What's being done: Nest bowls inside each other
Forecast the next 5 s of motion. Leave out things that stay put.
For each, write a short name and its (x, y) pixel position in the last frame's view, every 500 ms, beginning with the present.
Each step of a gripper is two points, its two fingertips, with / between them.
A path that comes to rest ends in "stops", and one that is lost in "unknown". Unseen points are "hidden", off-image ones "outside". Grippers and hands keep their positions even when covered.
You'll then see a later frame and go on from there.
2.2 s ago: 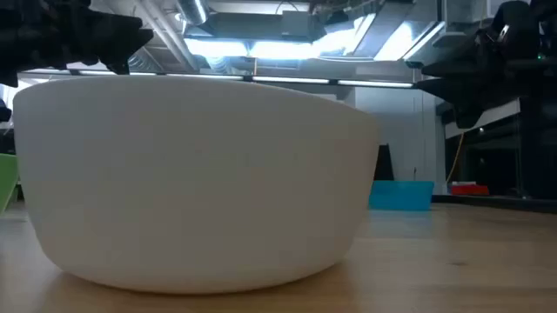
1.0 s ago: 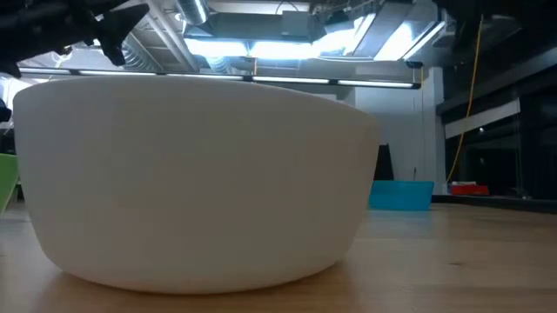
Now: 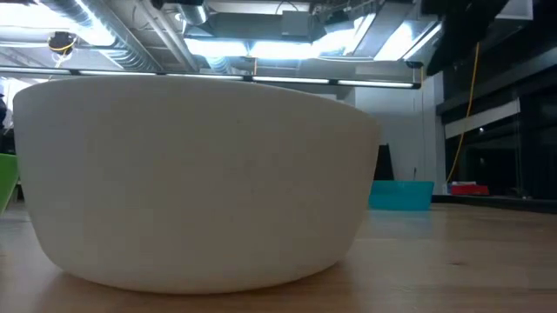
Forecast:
teal bowl: (399, 196) (399, 196) (399, 196) (399, 196) (399, 196) (399, 196) (394, 171) (341, 53) (273, 10) (222, 13) (229, 48)
right gripper: (427, 75)/(433, 71) (396, 133)/(401, 137) (394, 165)/(400, 169) (401, 179)/(408, 181) (403, 189)/(412, 188) (403, 198)/(411, 197) (394, 175)/(401, 173) (348, 50)/(355, 50) (287, 17)/(294, 19) (257, 30)/(264, 33) (261, 65)/(268, 68)

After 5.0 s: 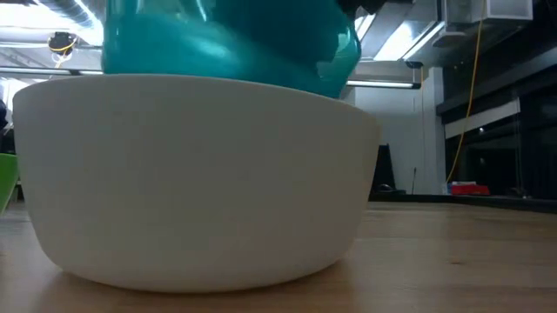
right gripper: (261, 65)/(268, 68) (252, 156)/(265, 156) (270, 143)/(305, 143) (393, 94)/(406, 87) outside outside outside outside outside outside outside

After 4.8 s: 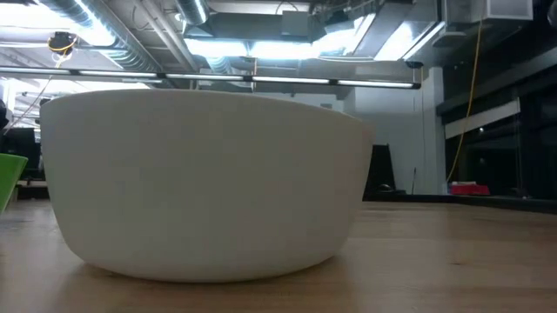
red bowl: hidden (550, 37) hidden hidden hidden hidden (228, 47) (208, 88) (196, 106) hidden hidden
right gripper: outside outside outside outside outside outside (256, 65)/(263, 67) (250, 105)/(258, 107) (253, 126)/(262, 128) (257, 147)/(273, 148) (235, 99)/(287, 126)

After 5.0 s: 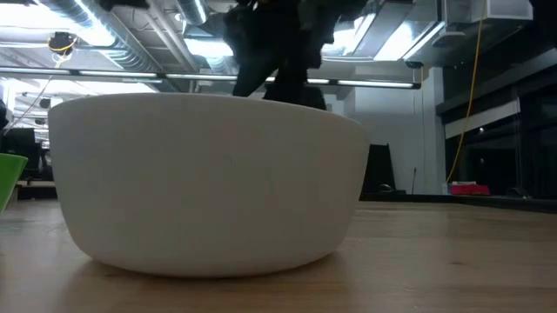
left gripper: outside (165, 96)/(155, 90) (155, 138)/(140, 133) (177, 172)/(161, 167) (176, 168)/(162, 164) (175, 129)/(165, 124) (174, 89)/(167, 85) (186, 77)/(179, 72) (216, 107)/(204, 101) (246, 137)/(230, 129) (143, 111)/(133, 104)
right gripper: (235, 99)/(287, 126) (277, 30)/(318, 43) outside outside outside outside outside outside outside outside outside

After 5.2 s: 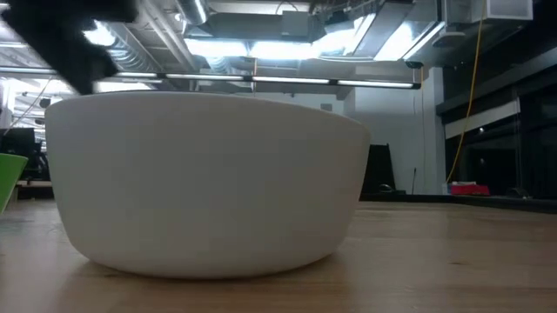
large white bowl: (206, 183) (206, 183) (206, 183) (206, 183) (206, 183) (206, 183) (206, 183) (227, 183) (245, 183) (248, 183) (229, 182)
green bowl: (0, 184) (0, 184) (0, 184) (0, 184) (0, 183) (0, 183) (0, 183) (37, 146) (90, 83) (170, 34) (224, 77)
left gripper: (89, 95)/(82, 89) outside outside outside outside (2, 181)/(0, 174) (0, 181)/(0, 177) (50, 145)/(46, 141) (110, 83)/(103, 78) (184, 36)/(177, 31) (241, 78)/(231, 74)

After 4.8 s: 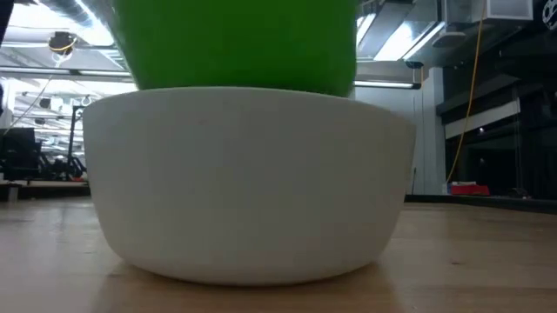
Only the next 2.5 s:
large white bowl: (248, 183) (226, 182) (235, 183) stops
green bowl: (237, 42) (217, 113) (215, 143) stops
left gripper: (244, 43)/(237, 39) (262, 88)/(243, 83) (271, 67)/(247, 61) (208, 45)/(199, 36) (166, 73)/(159, 67) (166, 72)/(160, 68)

